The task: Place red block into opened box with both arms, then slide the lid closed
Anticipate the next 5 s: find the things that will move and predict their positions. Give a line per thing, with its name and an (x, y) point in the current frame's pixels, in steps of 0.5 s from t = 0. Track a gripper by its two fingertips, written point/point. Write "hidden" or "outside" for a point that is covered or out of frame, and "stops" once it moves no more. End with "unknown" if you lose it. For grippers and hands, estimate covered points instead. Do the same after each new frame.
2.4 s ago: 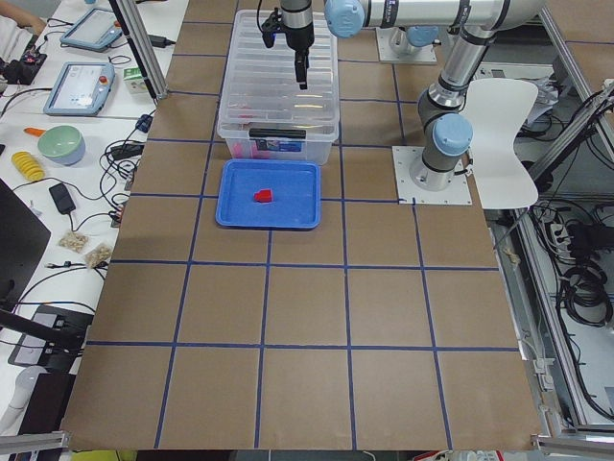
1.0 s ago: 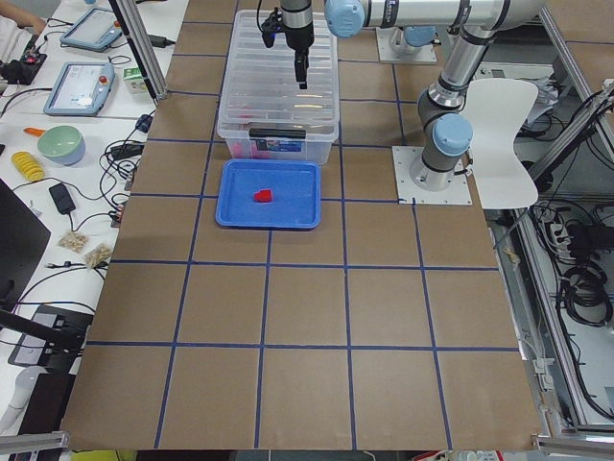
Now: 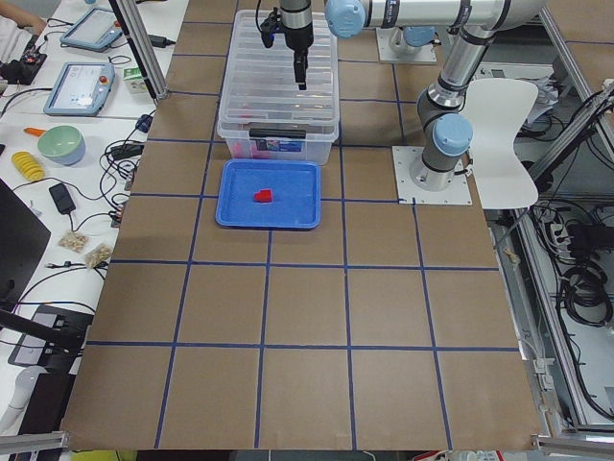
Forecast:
red block: (263, 196) (263, 196) (263, 196) (263, 196) (263, 196) (263, 196) (263, 196) (263, 194) (257, 159) (252, 123) (256, 104)
clear ribbed plastic lid: (281, 69) (281, 63) (282, 58) (283, 47) (285, 32) (286, 28) stops
robot's left gripper: (303, 90)/(305, 70) (297, 107)/(297, 86) (283, 147)/(287, 123) (272, 182)/(276, 159) (267, 201)/(271, 178) (265, 208)/(267, 185) (267, 207)/(268, 187) (265, 201)/(266, 193) (252, 185)/(253, 177) (247, 133)/(250, 125) (259, 105)/(260, 97)
robot's right gripper: (284, 20)/(284, 6) (284, 17)/(284, 4) (284, 9)/outside (285, 1)/outside outside outside outside outside outside outside outside

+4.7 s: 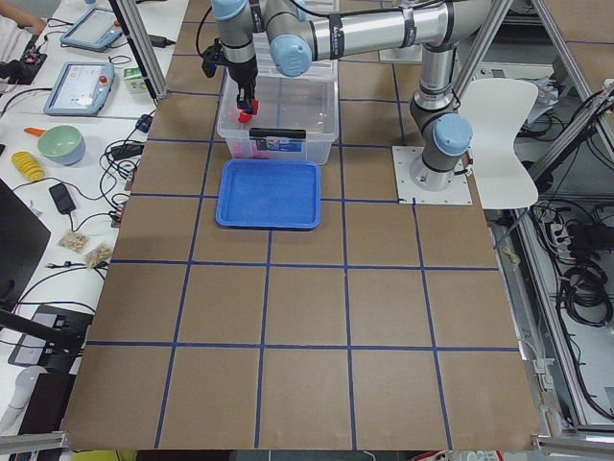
red block: (249, 107) (263, 102) (272, 108) (277, 119) hidden hidden hidden hidden hidden hidden hidden
robot's left gripper: (251, 115)/(253, 106) (265, 104)/(266, 97) (276, 117)/(277, 110) (279, 127)/(280, 120) (279, 135)/(280, 128) (281, 141)/(282, 133) (282, 142)/(283, 135) (280, 146)/(282, 127) (274, 138)/(277, 119) (271, 116)/(275, 97) (284, 83)/(288, 64)

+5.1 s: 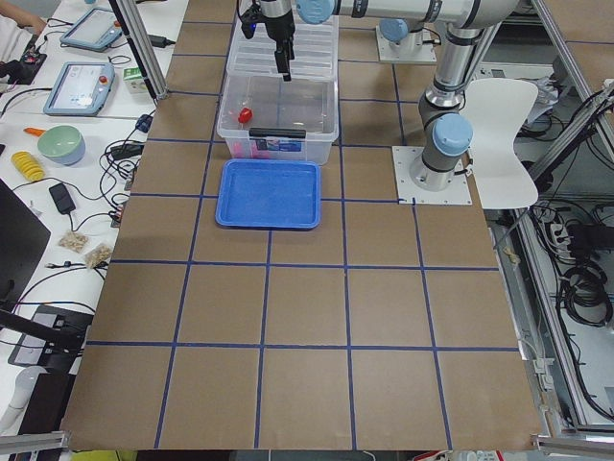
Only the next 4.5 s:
clear ribbed plastic lid: (286, 26) (286, 26) (285, 33) (284, 42) (283, 52) (282, 62) (281, 70) stops
robot's left gripper: (289, 82)/(292, 62) (299, 77)/(303, 58) (304, 80)/(308, 61) (306, 87)/(309, 69) stops
robot's right gripper: outside outside outside (293, 1)/outside (288, 10)/outside (286, 16)/(287, 3) (284, 14)/(284, 1) outside outside outside

